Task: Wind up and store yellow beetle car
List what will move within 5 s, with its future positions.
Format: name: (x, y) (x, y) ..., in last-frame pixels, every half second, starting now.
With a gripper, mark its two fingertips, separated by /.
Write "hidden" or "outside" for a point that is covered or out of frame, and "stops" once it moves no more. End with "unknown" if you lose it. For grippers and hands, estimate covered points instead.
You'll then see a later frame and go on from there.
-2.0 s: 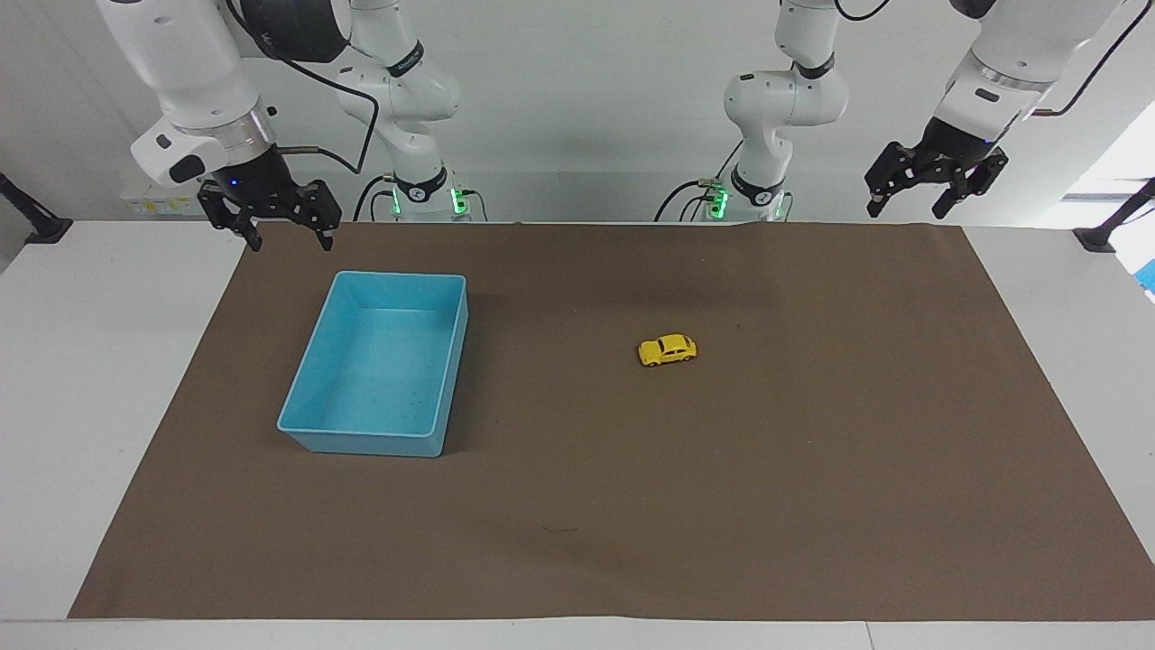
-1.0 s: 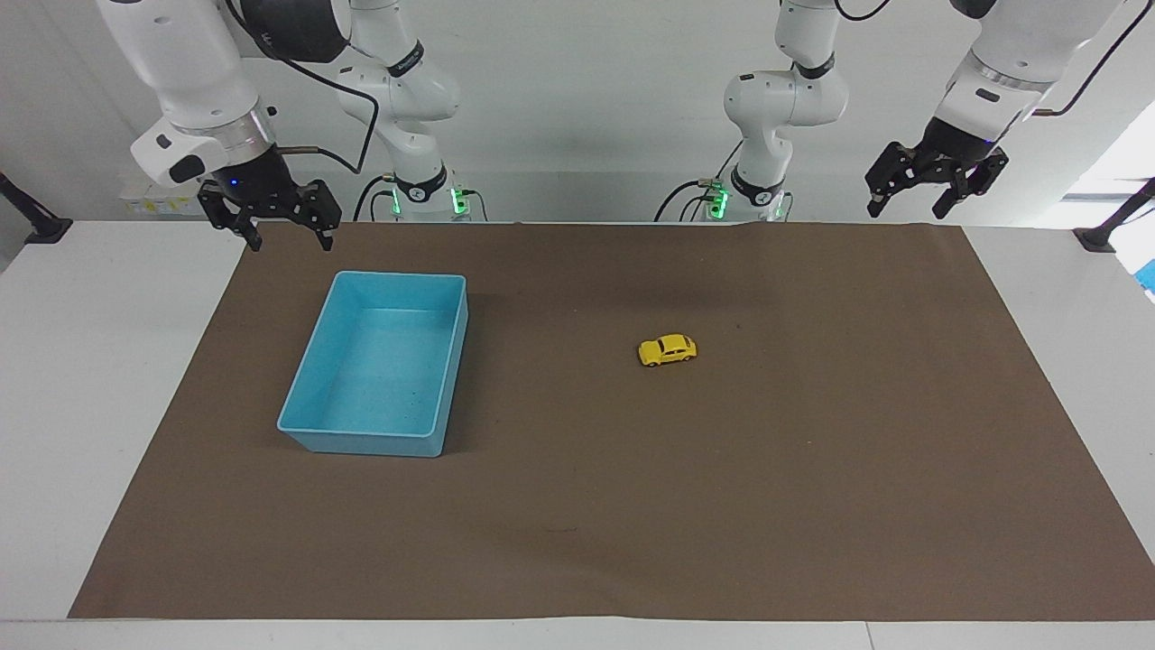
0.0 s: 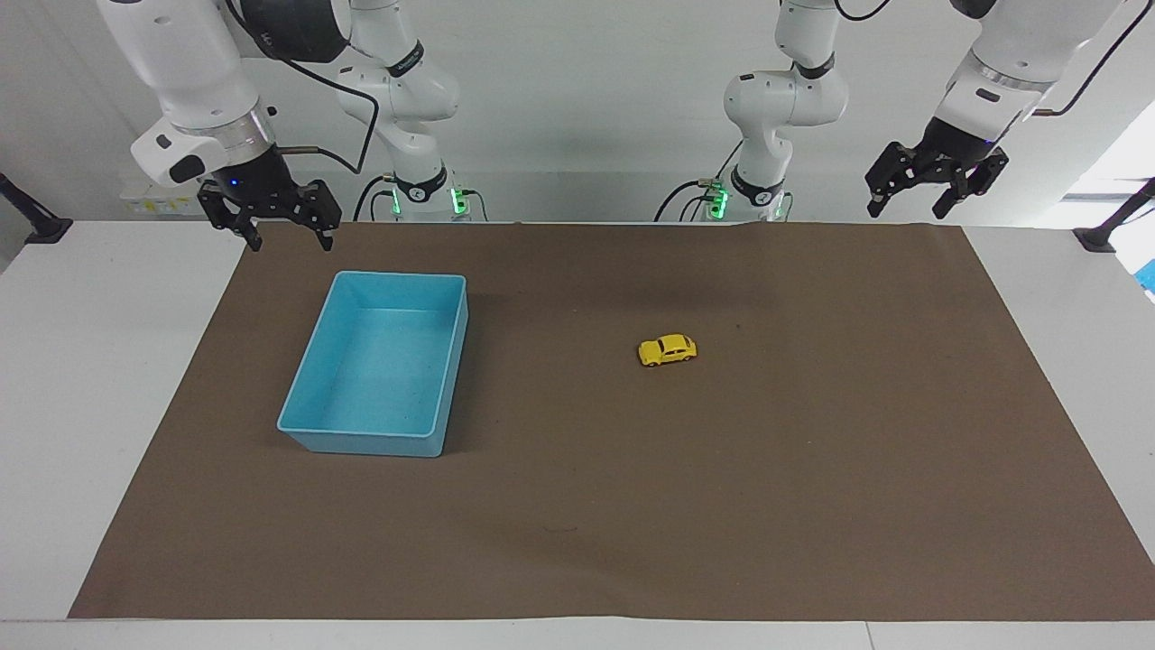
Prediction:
robot's left gripper: (877, 212)/(937, 213) (877, 212)/(937, 213) (873, 213)/(933, 213) (848, 225)/(901, 214) (792, 269)/(814, 237) (776, 303)/(762, 260) (745, 333)/(727, 289) (674, 348)/(658, 309) (679, 354)/(662, 316) (683, 362)/(663, 325) (683, 363)/(663, 326)

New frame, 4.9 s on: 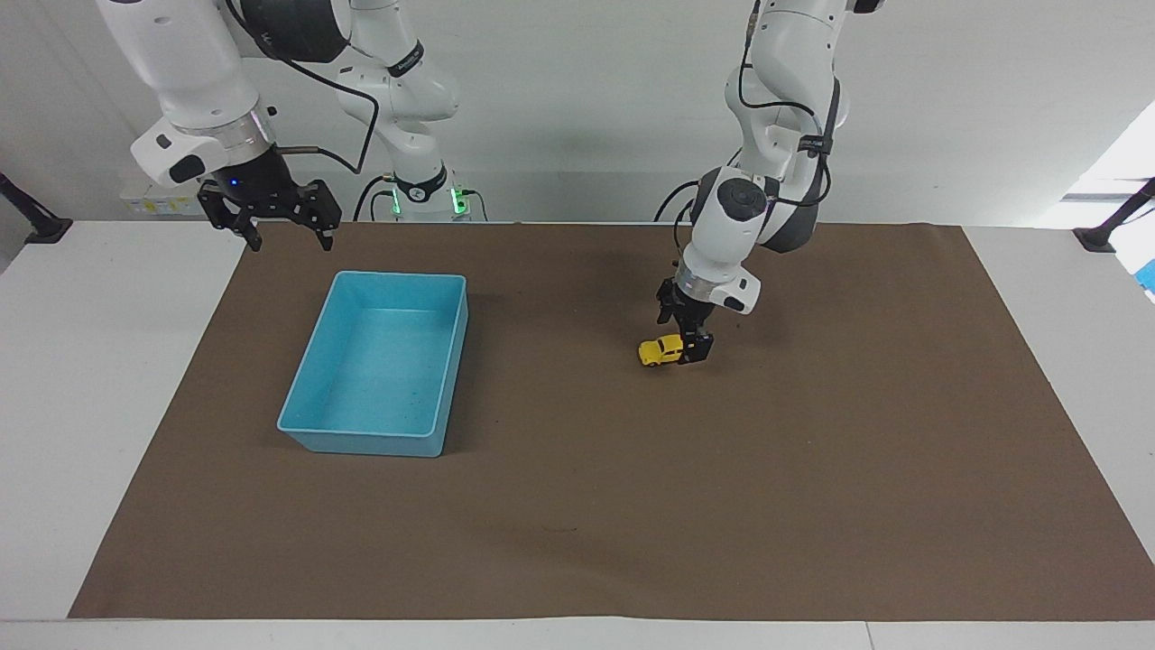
yellow beetle toy car: (668, 350) (668, 350) (672, 350) (695, 350) (715, 350) (726, 350) (691, 359) (571, 390) (495, 417) (484, 421) (484, 421)
robot's left gripper: (683, 363)/(663, 326) (681, 361)/(664, 329) (676, 355)/(668, 339) (698, 354)/(689, 339) (733, 354)/(722, 339) (745, 359)/(729, 339) (767, 366)/(738, 326) (766, 368)/(737, 328) (773, 371)/(742, 330) (801, 358)/(776, 314) (818, 342)/(810, 299)

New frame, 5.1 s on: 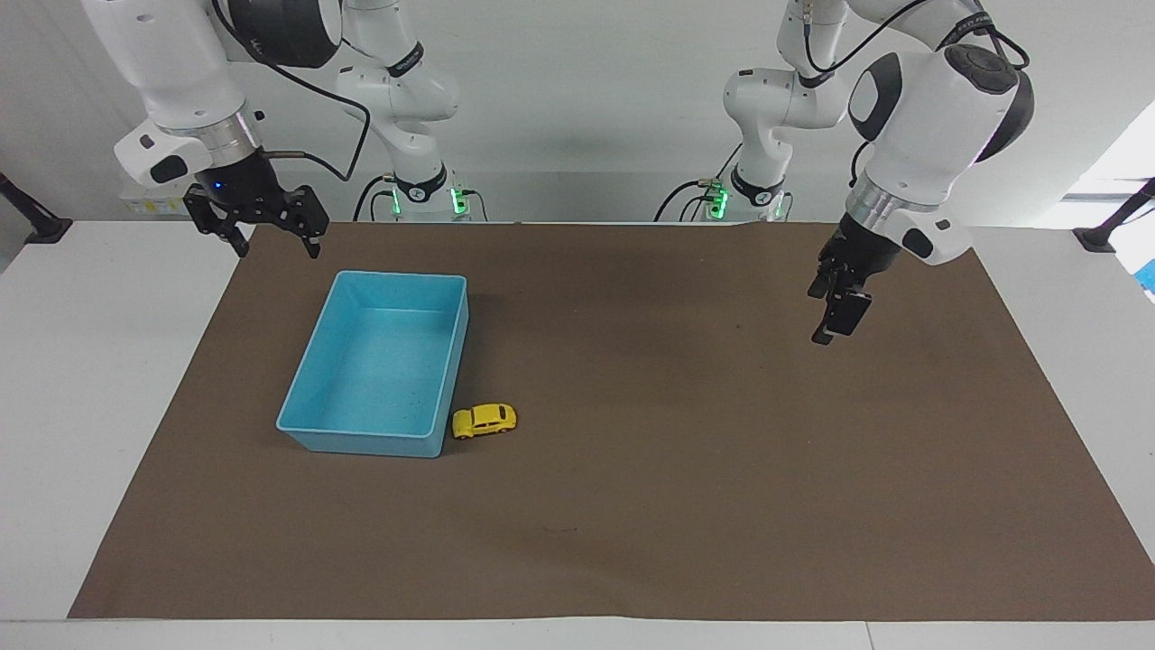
yellow beetle toy car: (484, 421) (484, 421) (484, 421) (484, 421) (484, 421) (484, 421) (484, 421) (484, 422) (492, 401) (470, 358) (450, 339)
robot's left gripper: (823, 339)/(818, 297) (854, 317)/(868, 285) (861, 277)/(901, 259) (881, 259)/(938, 256) (890, 244)/(951, 242) (891, 222)/(953, 221) stops
robot's right gripper: (246, 252)/(313, 253) (268, 274)/(328, 283) (320, 314)/(367, 338) (392, 334)/(427, 369) (447, 357)/(463, 401) (483, 392)/(489, 436) (483, 410)/(484, 450) (491, 418)/(492, 440) (501, 392)/(504, 414) (465, 343)/(472, 366) (452, 327)/(467, 348)

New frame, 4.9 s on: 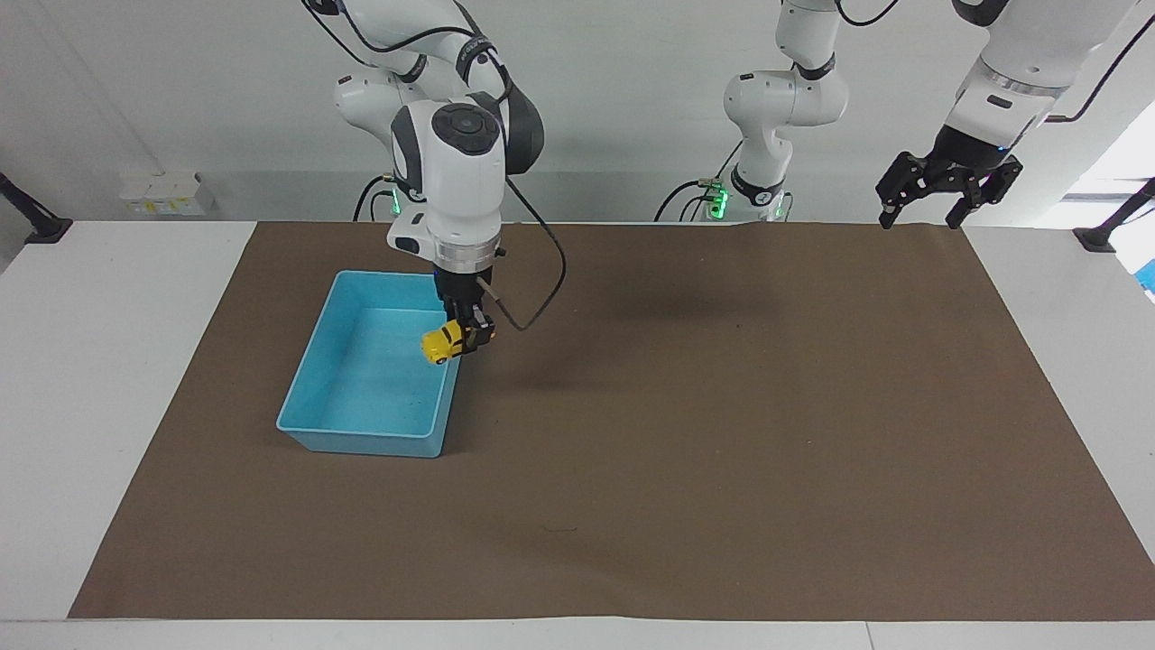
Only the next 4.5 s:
yellow beetle toy car: (453, 339) (429, 338) (404, 343) (383, 350) (394, 353) stops
robot's right gripper: (453, 328)/(467, 349) (427, 323)/(448, 339) (380, 332)/(405, 337) (375, 346)/(400, 346) (384, 350)/(414, 350) (362, 345)/(411, 345) (314, 329)/(369, 332) (285, 277)/(346, 281) (264, 225)/(331, 230) (265, 225)/(332, 230)

